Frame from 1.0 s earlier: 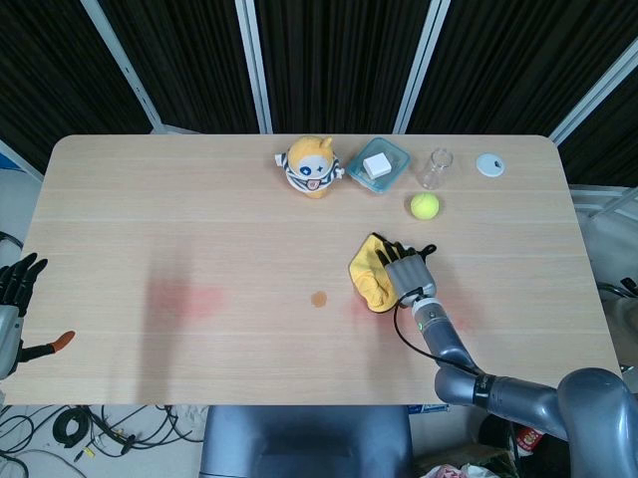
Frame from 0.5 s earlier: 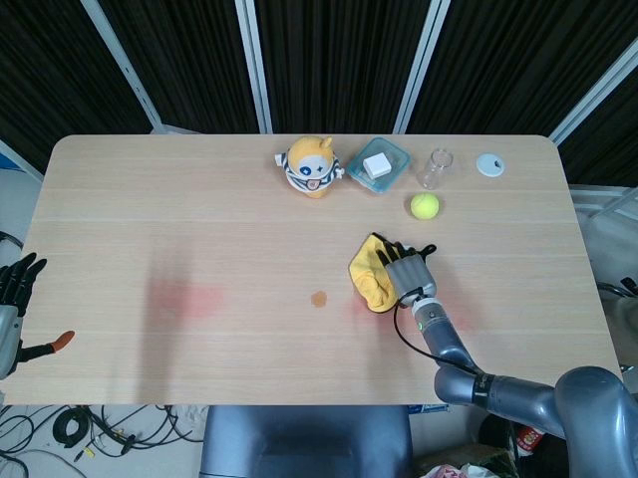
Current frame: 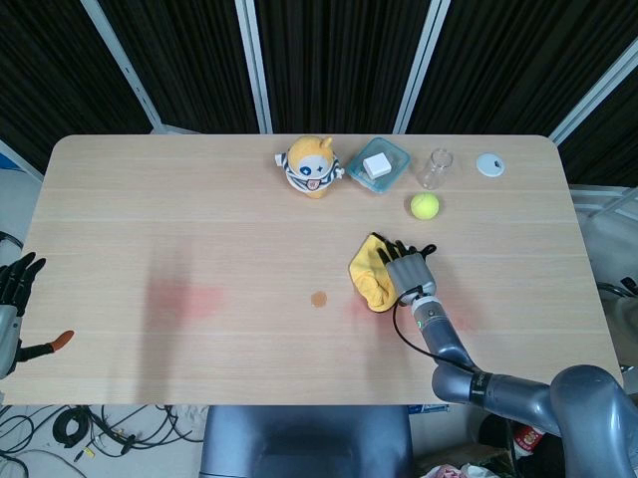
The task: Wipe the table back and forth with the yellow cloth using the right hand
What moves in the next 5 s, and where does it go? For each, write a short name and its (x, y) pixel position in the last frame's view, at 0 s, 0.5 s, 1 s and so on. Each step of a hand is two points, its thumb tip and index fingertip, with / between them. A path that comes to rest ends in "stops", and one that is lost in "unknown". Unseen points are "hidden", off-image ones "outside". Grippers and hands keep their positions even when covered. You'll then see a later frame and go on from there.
yellow cloth: (381, 271) (379, 268) (369, 278) (351, 289) (330, 298) (316, 302) (302, 307) (333, 293) (333, 296) (301, 312) (293, 314)
right robot hand: (385, 275)/(378, 249) (381, 275)/(374, 252) (373, 281)/(369, 263) (360, 289)/(355, 271) (338, 300)/(331, 282) (325, 303)/(319, 286) (313, 310)/(306, 292) (344, 296)/(339, 277) (343, 299)/(339, 281) (312, 315)/(306, 297) (304, 316)/(297, 298)

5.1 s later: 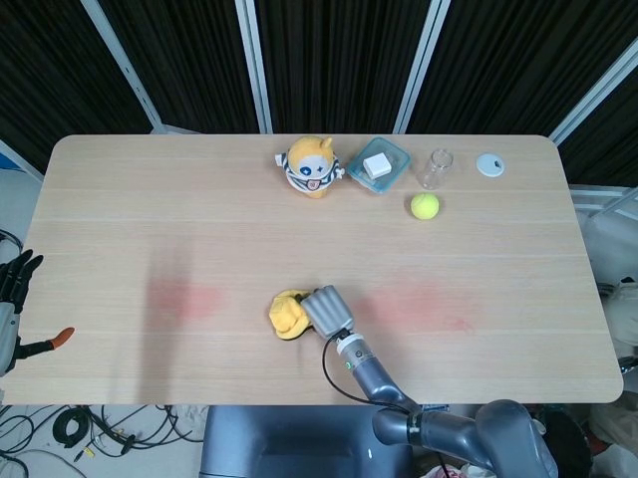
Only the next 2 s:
yellow cloth: (292, 314) (347, 287) (376, 281) (391, 284) (401, 285)
right robot hand: (304, 316)/(297, 298) (357, 290)/(353, 271) (388, 283)/(386, 264) (403, 286)/(401, 265) (412, 286)/(411, 263)

